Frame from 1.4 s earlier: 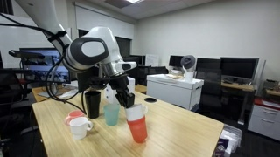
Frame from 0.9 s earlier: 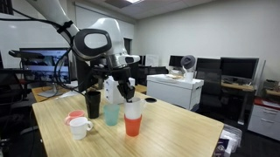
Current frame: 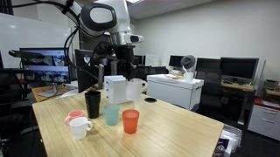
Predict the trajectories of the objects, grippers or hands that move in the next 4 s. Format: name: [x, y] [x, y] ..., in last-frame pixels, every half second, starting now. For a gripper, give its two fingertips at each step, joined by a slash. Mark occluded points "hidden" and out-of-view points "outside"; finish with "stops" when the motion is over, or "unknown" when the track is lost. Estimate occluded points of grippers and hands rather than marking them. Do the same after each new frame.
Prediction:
white mug: [134, 90] [131, 87] [132, 94] [134, 102] [135, 107] stops
gripper: [131, 87]/[131, 87] [127, 83]/[127, 83] [127, 93]/[127, 93] [130, 98]/[128, 98] [134, 97]/[127, 94] [121, 79]/[111, 76] [107, 70]/[97, 68] [98, 71]/[87, 69] [98, 71]/[87, 69]

